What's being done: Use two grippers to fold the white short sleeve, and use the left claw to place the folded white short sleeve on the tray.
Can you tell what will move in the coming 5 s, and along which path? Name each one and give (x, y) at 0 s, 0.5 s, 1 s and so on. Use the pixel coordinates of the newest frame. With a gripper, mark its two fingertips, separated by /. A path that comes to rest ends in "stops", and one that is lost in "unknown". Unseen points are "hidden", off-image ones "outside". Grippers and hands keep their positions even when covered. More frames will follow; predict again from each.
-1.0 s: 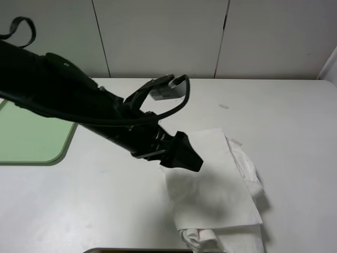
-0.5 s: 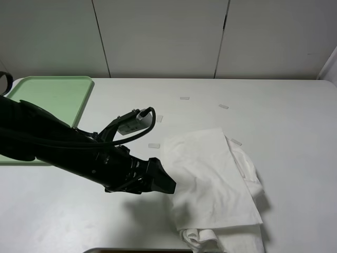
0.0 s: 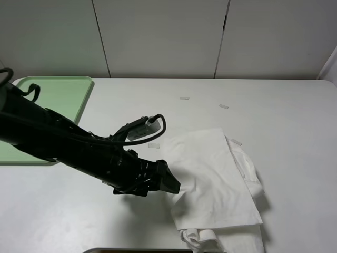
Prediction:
folded white short-sleeve shirt: (214, 190) (214, 190) (215, 190) (211, 188) (159, 168) (105, 136) (65, 117) (55, 115) (41, 110) (36, 111) (36, 115)
black robot gripper: (178, 190)/(146, 195) (190, 186)/(162, 192) (182, 178)/(171, 180) (176, 177)/(173, 177) (132, 148)/(130, 148) (83, 114)/(80, 114) (40, 98)/(38, 98) (30, 99)/(28, 99) (16, 97)/(13, 97) (13, 92)/(3, 97) outside

